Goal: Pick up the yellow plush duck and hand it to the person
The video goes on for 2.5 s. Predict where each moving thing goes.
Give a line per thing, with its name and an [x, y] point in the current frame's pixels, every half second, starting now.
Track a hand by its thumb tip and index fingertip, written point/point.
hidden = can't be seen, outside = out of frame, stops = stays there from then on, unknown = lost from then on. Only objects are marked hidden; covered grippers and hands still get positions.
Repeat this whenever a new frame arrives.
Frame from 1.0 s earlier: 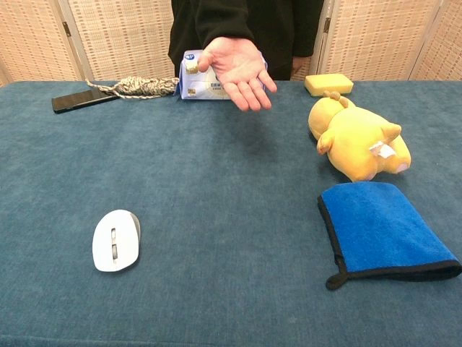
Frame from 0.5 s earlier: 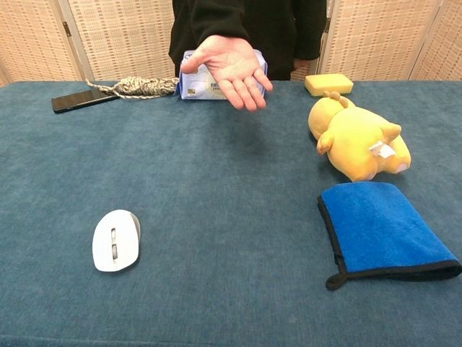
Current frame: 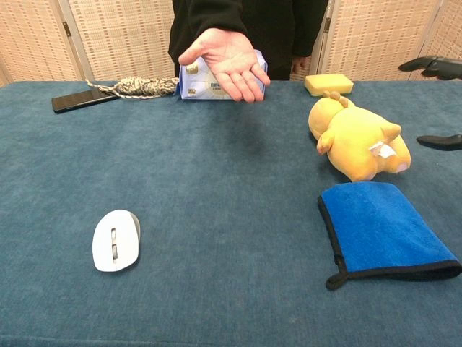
yellow plush duck: [358, 137] [358, 137] [365, 132] [364, 56] [299, 41] [257, 42]
robot hand: [417, 140]/[399, 68] [370, 156]/[362, 102] [373, 134]/[366, 104] [376, 38]/[374, 21] [307, 28]/[310, 3] [280, 40]/[289, 2]
human hand on the left: [180, 61]/[238, 100] [176, 51]/[232, 87] [175, 55]/[229, 89] [177, 53]/[230, 88] [196, 49]/[239, 89] [205, 42]/[236, 85]

